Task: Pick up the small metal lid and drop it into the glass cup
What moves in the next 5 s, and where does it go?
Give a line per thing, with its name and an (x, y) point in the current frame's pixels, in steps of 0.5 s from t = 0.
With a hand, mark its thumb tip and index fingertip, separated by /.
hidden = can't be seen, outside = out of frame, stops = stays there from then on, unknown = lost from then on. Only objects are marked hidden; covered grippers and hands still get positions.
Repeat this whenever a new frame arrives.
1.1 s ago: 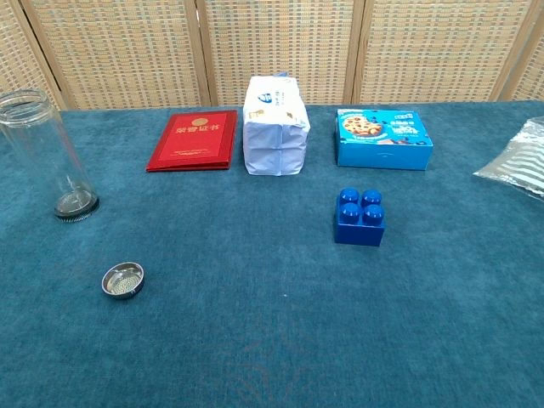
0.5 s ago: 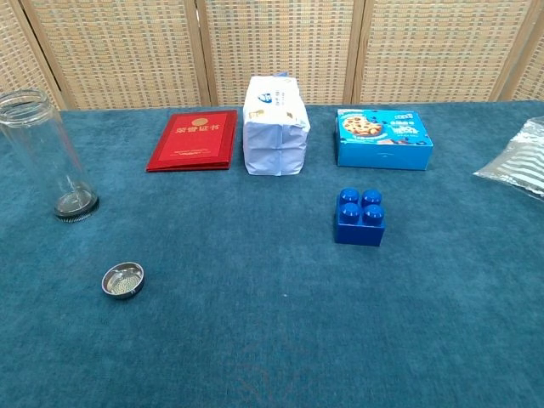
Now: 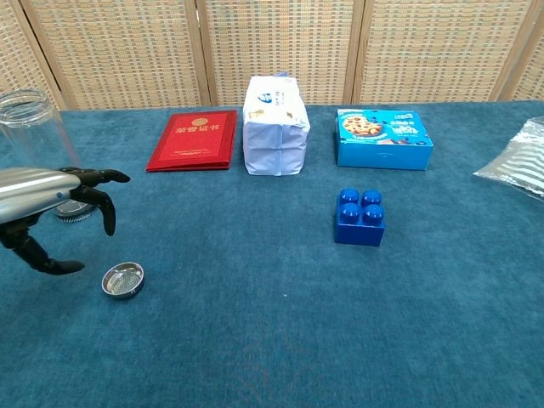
small round metal strainer lid: (123, 280) (123, 280) (123, 280) (124, 280) (131, 264) (138, 181) (76, 61) (19, 81) (16, 92) (22, 103) (23, 105)
left five-fingered robot hand: (82, 266)/(110, 234) (102, 272)/(118, 252) (114, 277)/(124, 265) (121, 274)/(128, 267) (128, 256)/(132, 253) (131, 170)/(136, 166) (69, 40)/(72, 37) (12, 63)/(15, 61) (3, 73)/(11, 70) (5, 80)/(20, 73) (1, 76)/(29, 18)

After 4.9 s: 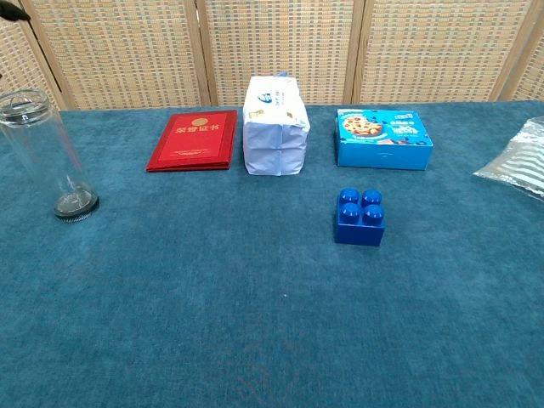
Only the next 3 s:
left five-fingered robot hand: (1, 76)/(29, 18) outside (0, 106)/(5, 93) (0, 113)/(13, 103) (0, 117)/(17, 110) (0, 120)/(21, 117) outside

